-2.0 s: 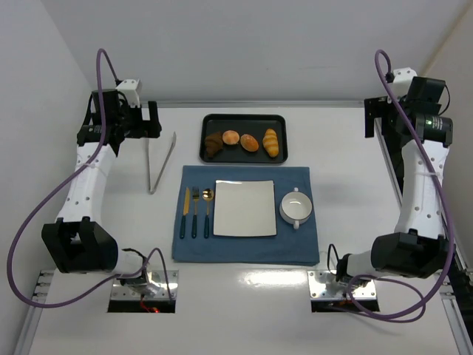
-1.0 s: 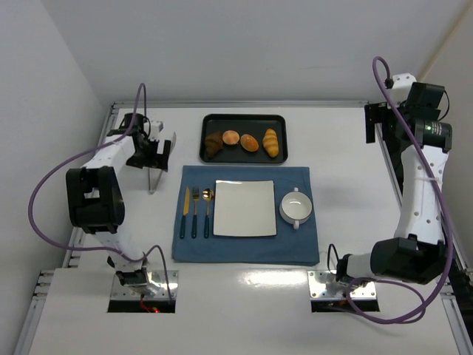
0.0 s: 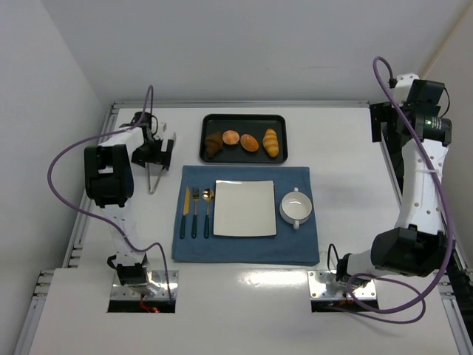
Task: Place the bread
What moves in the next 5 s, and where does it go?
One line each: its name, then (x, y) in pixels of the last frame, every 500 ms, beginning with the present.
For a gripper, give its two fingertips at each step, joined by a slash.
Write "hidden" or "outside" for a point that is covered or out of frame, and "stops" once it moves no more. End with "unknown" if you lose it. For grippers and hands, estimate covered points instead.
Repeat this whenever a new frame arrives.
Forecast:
metal tongs: (157, 161) (159, 146) (169, 106) (176, 115) (181, 123) (192, 135) (205, 141) (219, 143) (231, 146) stops
left gripper: (141, 166)/(166, 169) (154, 155)/(161, 157) (161, 120)/(168, 121) (167, 125)/(176, 127) (174, 127)/(181, 133) (187, 133)/(193, 144) (199, 138)/(204, 150) (212, 140)/(215, 153) (227, 142)/(230, 154) stops
right gripper: (376, 141)/(400, 140) (379, 141)/(403, 140) (382, 142)/(405, 140) (384, 142)/(407, 141) (386, 142)/(410, 141) (388, 142)/(411, 141) (389, 142)/(412, 141) (390, 142)/(414, 141) stops

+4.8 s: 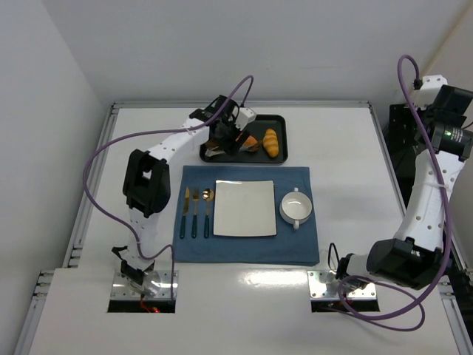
metal tongs: (233, 147) (232, 148) (232, 150) (232, 151) (230, 148) (223, 152) (212, 179) (212, 196) (213, 204) (215, 205) (215, 207)
oval sesame bread roll: (249, 143) (250, 143) (250, 142) (250, 141) (249, 139) (244, 144) (239, 175) (241, 195) (242, 202) stops
left gripper: (229, 143)/(233, 155) (229, 143)/(233, 156) (229, 146)/(233, 157) (227, 148)/(232, 156) (225, 146)/(229, 153) (216, 149)/(220, 157) (205, 177)/(206, 187) (205, 194)/(206, 203) (207, 201)/(208, 211) (209, 202)/(209, 214) (209, 203)/(209, 217)
right gripper: (392, 143)/(415, 142) (394, 144)/(417, 143) (396, 144)/(417, 144) (396, 144)/(418, 144) (397, 143)/(418, 143) (397, 140)/(418, 141) (396, 138)/(415, 140) (395, 134)/(415, 137) stops

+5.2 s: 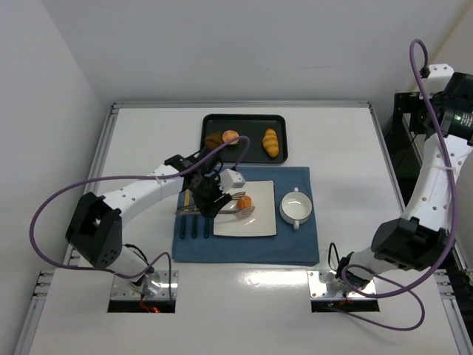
metal tongs: (215, 208) (214, 207) (215, 206) (217, 198) (194, 163) (156, 140) (151, 135) (153, 142) (154, 153) (156, 159) (157, 160)
left gripper: (209, 203)/(209, 217) (209, 203)/(208, 218) (210, 202)/(208, 217) (210, 193)/(210, 209) (185, 164)/(190, 178) (148, 149)/(161, 153) (144, 144)/(158, 146) (146, 152)/(160, 154) (146, 160)/(161, 163) (145, 162)/(164, 165) (143, 161)/(168, 164)
right gripper: (396, 130)/(416, 133) (396, 131)/(416, 134) (396, 130)/(416, 133) (396, 129)/(416, 132) (394, 129)/(414, 132) (383, 133)/(403, 131) (354, 132)/(373, 128) (341, 127)/(358, 123) (341, 124)/(358, 120) stops

